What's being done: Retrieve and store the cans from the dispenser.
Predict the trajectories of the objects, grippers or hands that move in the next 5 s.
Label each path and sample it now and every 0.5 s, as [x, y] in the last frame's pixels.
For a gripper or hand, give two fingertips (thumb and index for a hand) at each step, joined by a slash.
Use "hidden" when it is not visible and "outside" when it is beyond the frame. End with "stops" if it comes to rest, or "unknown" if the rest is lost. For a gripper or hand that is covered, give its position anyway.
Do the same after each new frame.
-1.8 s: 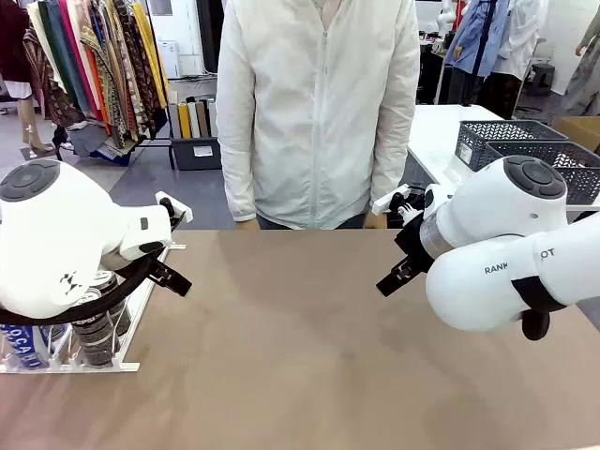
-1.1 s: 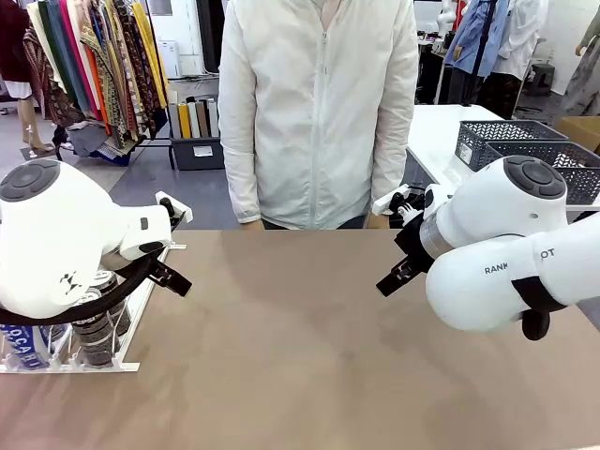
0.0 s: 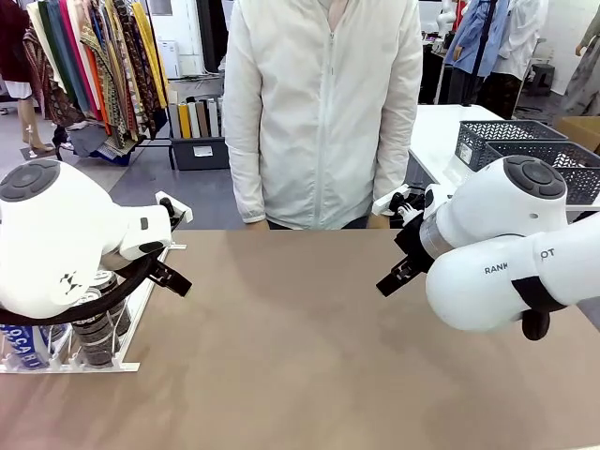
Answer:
dark gray plastic basket: [544, 172] [544, 172] [544, 172] [544, 172] [542, 172] [525, 186] [498, 223] [466, 258] [461, 282] [467, 290] [468, 291]
hand on the left: [269, 241]/[263, 254] [298, 237]/[293, 250] [355, 229]/[349, 241] [454, 191]/[457, 207] [518, 161]/[533, 177] [493, 166]/[506, 179] [428, 179]/[434, 199] [395, 198]/[393, 223] [392, 215]/[386, 243] [365, 211]/[360, 228] [308, 220]/[303, 231]
hand on the right: [367, 233]/[372, 247] [379, 229]/[386, 240] [398, 216]/[404, 225] [447, 172]/[452, 176] [481, 137]/[489, 139] [477, 145]/[487, 148] [474, 169]/[489, 177] [462, 198]/[476, 205] [466, 220]/[476, 224] [434, 218]/[446, 222] [387, 220]/[399, 228]
robot's left gripper: [186, 293]/[155, 273] [220, 303]/[200, 286] [71, 228]/[97, 244] outside outside outside [15, 230]/outside [86, 293]/[33, 299] [87, 285]/[35, 292] [106, 298]/[55, 305] [112, 306]/[60, 313]
robot's right gripper: [413, 268]/[383, 290] [386, 301]/[370, 320] [483, 244]/[500, 216] [593, 224]/outside [595, 228]/outside stops

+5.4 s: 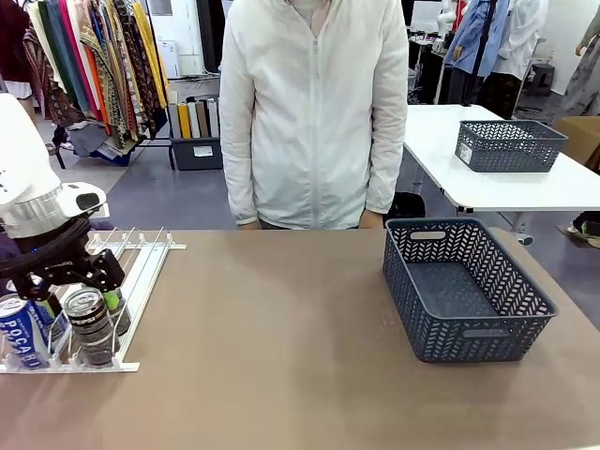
black Pepsi can: [91, 327] [89, 327] [87, 323] [52, 292] [32, 277] [76, 278] [181, 274] [269, 277] [286, 301] [287, 305] [286, 311]
black Pepsi can: [106, 302] [106, 302] [106, 302] [95, 322] [92, 327] stops
hand on the left: [261, 240]/[255, 253] [258, 244]/[253, 256] [264, 243]/[260, 256] [282, 241]/[276, 254] [300, 238]/[295, 251] [299, 236]/[295, 250] [290, 236]/[286, 250] [282, 236]/[277, 250] [276, 236]/[271, 250] stops
hand on the right: [360, 230]/[367, 243] [364, 237]/[370, 249] [374, 230]/[381, 243] [386, 230]/[392, 244] [404, 227]/[411, 240] [407, 221]/[415, 235] [399, 229]/[406, 243] [393, 235]/[398, 248] stops
robot's left gripper: [113, 307]/[61, 313] [105, 315]/[71, 318] [103, 311]/[68, 313] [55, 275]/[10, 279] [35, 253]/outside [37, 259]/outside [226, 253]/[186, 247] [283, 280]/[253, 268] [306, 296]/[278, 287] [303, 300]/[275, 292] [311, 293]/[268, 280]

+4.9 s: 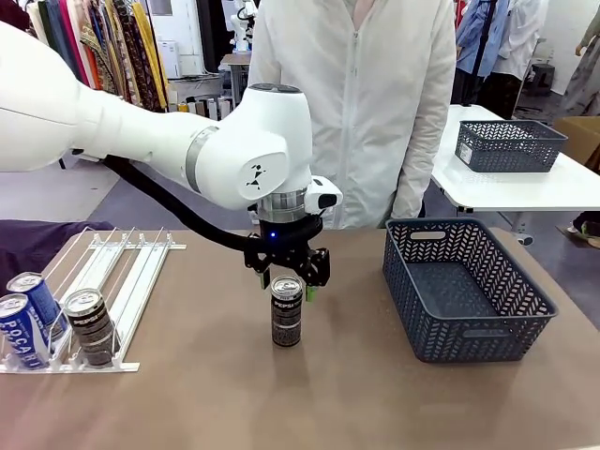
black Pepsi can: [286, 311] [286, 311] [286, 311] [287, 309] [327, 268] [414, 227] [456, 250] stops
hand on the left: [276, 236]/[271, 250] [287, 220]/[281, 232] [302, 241]/[284, 261] [308, 284]/[275, 312] [341, 254]/[335, 279] [419, 204]/[432, 227] [465, 226]/[471, 241] [429, 230]/[423, 246] [331, 236]/[326, 251] [252, 241]/[247, 254] [250, 243]/[245, 256]
hand on the right: [392, 235]/[397, 248] [392, 235]/[397, 248] [390, 234]/[396, 247] [388, 229]/[394, 242] [392, 228]/[398, 241] [406, 231]/[412, 244] [422, 229]/[428, 242] [416, 228]/[422, 241] [386, 229]/[393, 242] [363, 230]/[370, 244] [364, 230]/[371, 244]
robot's left gripper: [310, 298]/[269, 285] [307, 254]/[256, 245] [103, 213]/[78, 235] outside outside outside outside [52, 253]/outside [64, 266]/outside [98, 285]/[40, 292] [113, 303]/[60, 308]

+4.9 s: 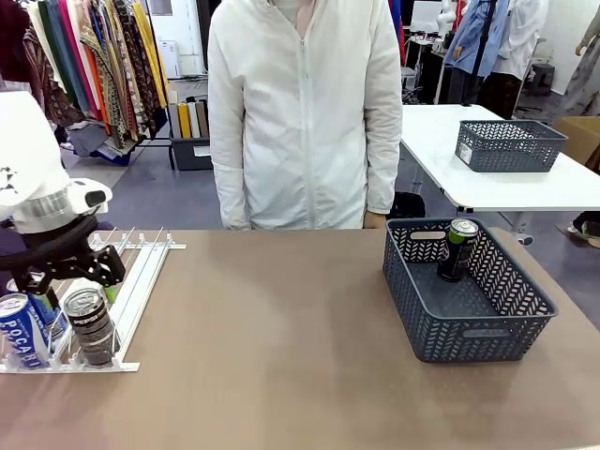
black Pepsi can: [92, 327] [92, 327] [91, 327] [90, 327] [80, 306] [37, 250] [35, 244] [113, 246] [239, 253] [270, 273] [280, 284]
hand on the left: [250, 243]/[246, 256] [247, 243]/[242, 256] [261, 243]/[256, 256] [275, 244]/[271, 257] [283, 243]/[278, 256] [287, 242]/[282, 255] stops
hand on the right: [364, 230]/[370, 243] [365, 233]/[371, 247] [378, 233]/[385, 247] [391, 233]/[398, 247] [398, 235]/[404, 248] stops
robot's left gripper: [111, 301]/[58, 306] [117, 305]/[64, 310] [113, 310]/[61, 314] [107, 315]/[71, 318] [105, 307]/[70, 310] [54, 233]/[8, 239] [48, 225]/[1, 232] [114, 230]/[72, 231] [269, 244]/[241, 234] [299, 270]/[273, 261] [296, 279]/[270, 271]

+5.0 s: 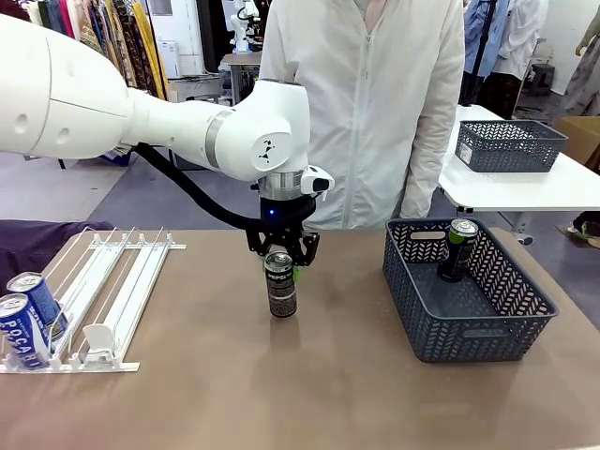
black Pepsi can: [280, 284] [283, 290] [283, 290] [332, 278] [380, 267] [428, 256] stops
hand on the left: [290, 242]/[285, 255] [290, 239]/[285, 252] [331, 208]/[324, 219] [368, 215]/[366, 228] [404, 222]/[408, 236] [441, 230]/[450, 244] [434, 205]/[431, 222] [329, 202]/[323, 212] [299, 218]/[293, 230] [269, 235]/[262, 248] [306, 207]/[299, 215]
hand on the right: [401, 235]/[407, 248] [399, 235]/[405, 248] [398, 235]/[404, 248] [397, 233]/[403, 247] [396, 232]/[402, 245] [395, 230]/[400, 243] [390, 226]/[396, 239] [370, 228]/[377, 242] [370, 230]/[377, 243] [370, 232]/[377, 245] [410, 215]/[423, 218]
robot's left gripper: [296, 279]/[270, 271] [304, 273]/[268, 262] [284, 198]/[237, 197] [73, 169]/[39, 206] outside outside outside outside outside outside [12, 274]/outside

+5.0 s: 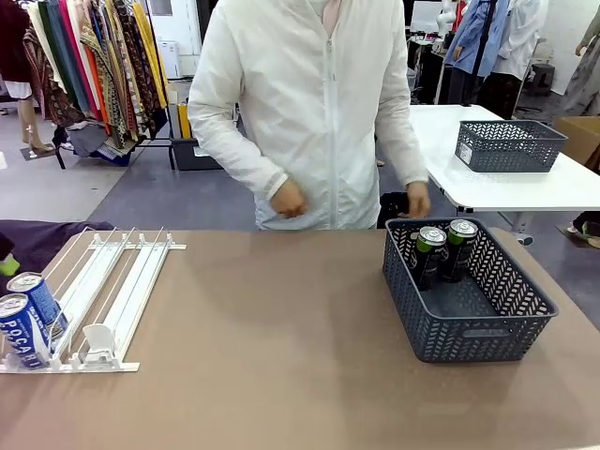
dark gray plastic basket: [468, 291] [468, 291] [493, 250] [518, 210] [539, 177] [543, 174] stops
black Pepsi can: [457, 250] [457, 250] [476, 219] [495, 188] [511, 163] [516, 161] stops
black Pepsi can: [427, 258] [427, 258] [461, 227] [495, 196] [523, 171] [530, 168] stops
blue Pocari Sweat can: [22, 332] [22, 332] [22, 332] [22, 332] [19, 329] [9, 314] [1, 294] hidden hidden [99, 246] [241, 247]
blue Pocari Sweat can: [37, 307] [37, 307] [38, 307] [39, 307] [39, 308] [38, 309] [31, 321] [23, 332] stops
hand on the left: [306, 207]/[299, 215] [399, 232]/[392, 261] [445, 208]/[445, 232] [491, 185]/[499, 203] [524, 167]/[538, 181] [508, 167]/[517, 183] [429, 191]/[426, 205] [285, 238]/[279, 251] [253, 241]/[247, 254] [272, 243]/[267, 256] [286, 241]/[281, 254]
hand on the right: [410, 215]/[423, 218] [472, 225]/[489, 231] [477, 195]/[491, 200] [482, 165]/[493, 170] [484, 142]/[493, 146] [478, 151]/[485, 147] [449, 185]/[455, 189] [386, 233]/[392, 246] [367, 231]/[374, 244] [378, 224]/[382, 236] [386, 217]/[384, 226]
robot's left gripper: [12, 274]/outside [28, 309]/outside [40, 330]/outside [43, 328]/[2, 326] [37, 325]/[11, 324] [34, 318]/[8, 316] outside outside outside [118, 216]/[96, 204] [299, 279]/[281, 262]

